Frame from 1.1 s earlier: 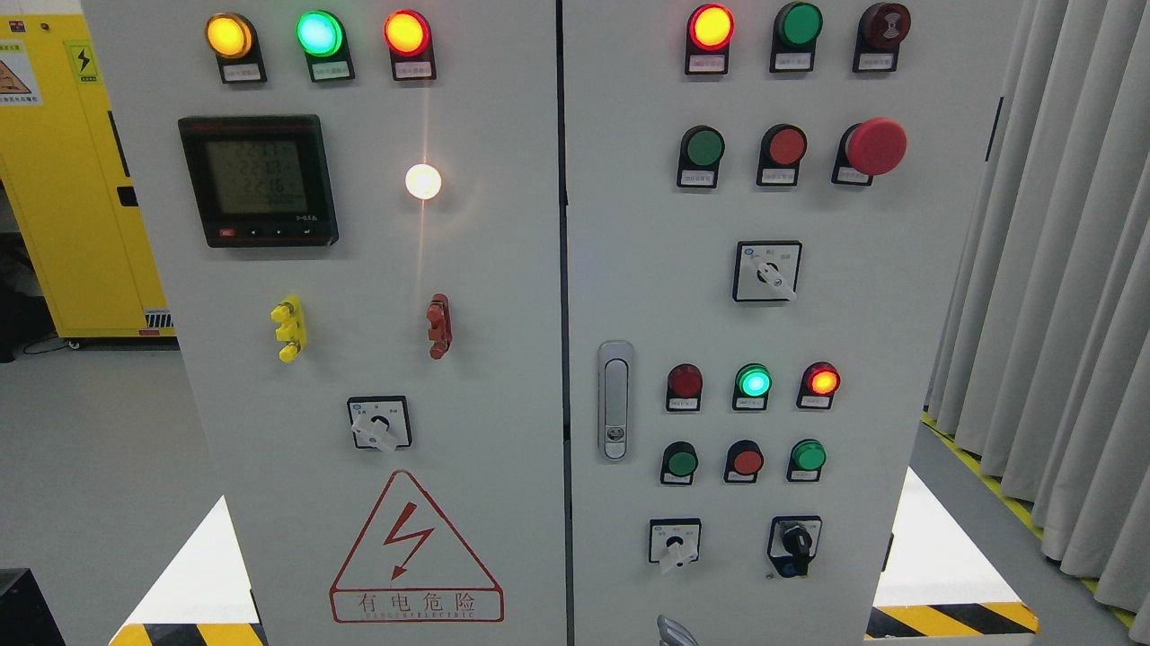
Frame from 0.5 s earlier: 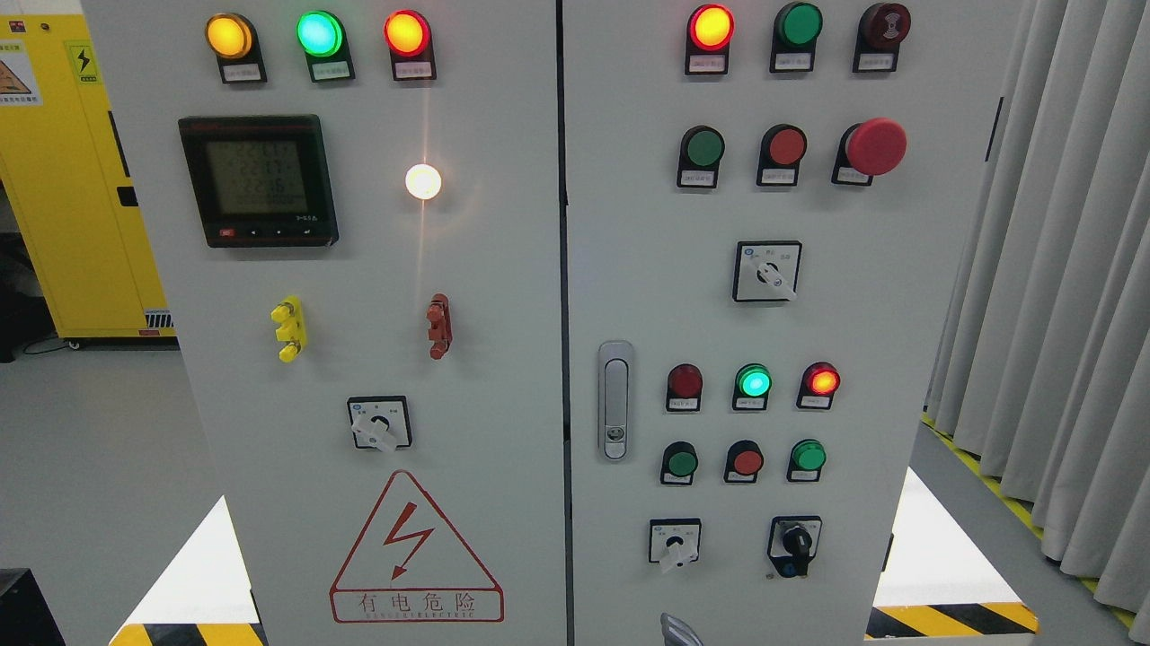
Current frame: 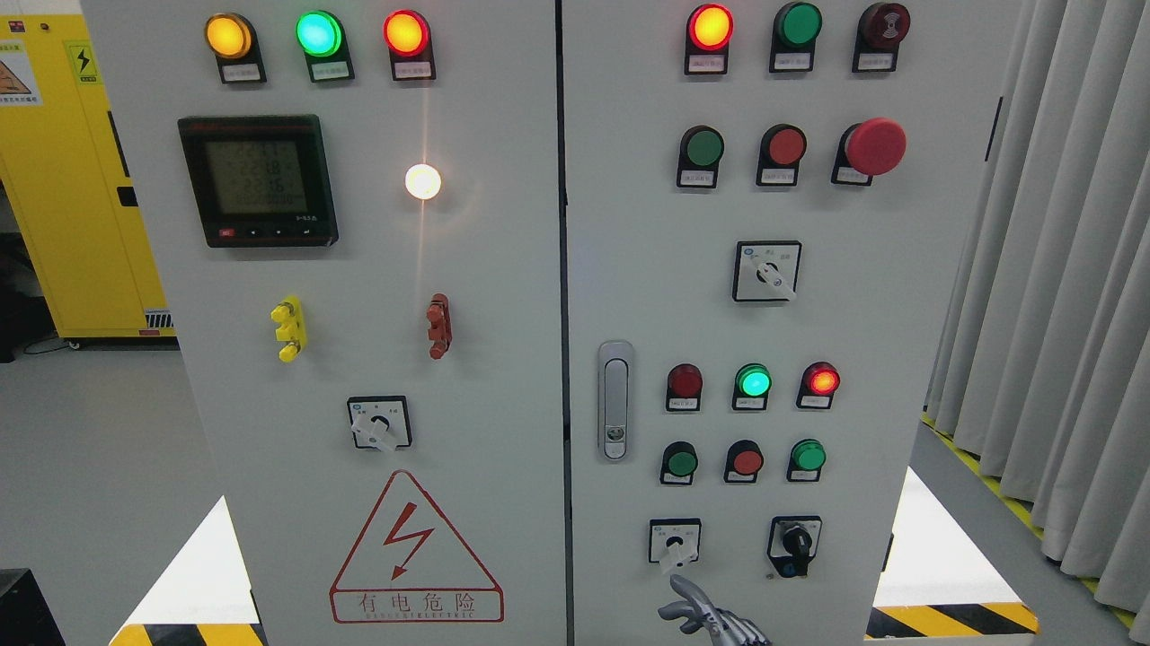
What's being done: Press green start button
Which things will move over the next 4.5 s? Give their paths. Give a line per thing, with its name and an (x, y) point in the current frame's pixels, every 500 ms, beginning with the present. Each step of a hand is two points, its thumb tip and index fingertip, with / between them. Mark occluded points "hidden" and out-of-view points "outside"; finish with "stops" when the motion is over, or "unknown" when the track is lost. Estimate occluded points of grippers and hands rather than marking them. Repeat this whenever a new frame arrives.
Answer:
robot hand: (659, 612)/(672, 576) (668, 578)/(663, 486) (685, 542)/(670, 468) (688, 538)/(671, 467) (690, 535)/(673, 466) (690, 535)/(675, 465) (690, 535)/(678, 464) (692, 545)/(682, 477) (698, 572)/(687, 513) (704, 598)/(693, 549)

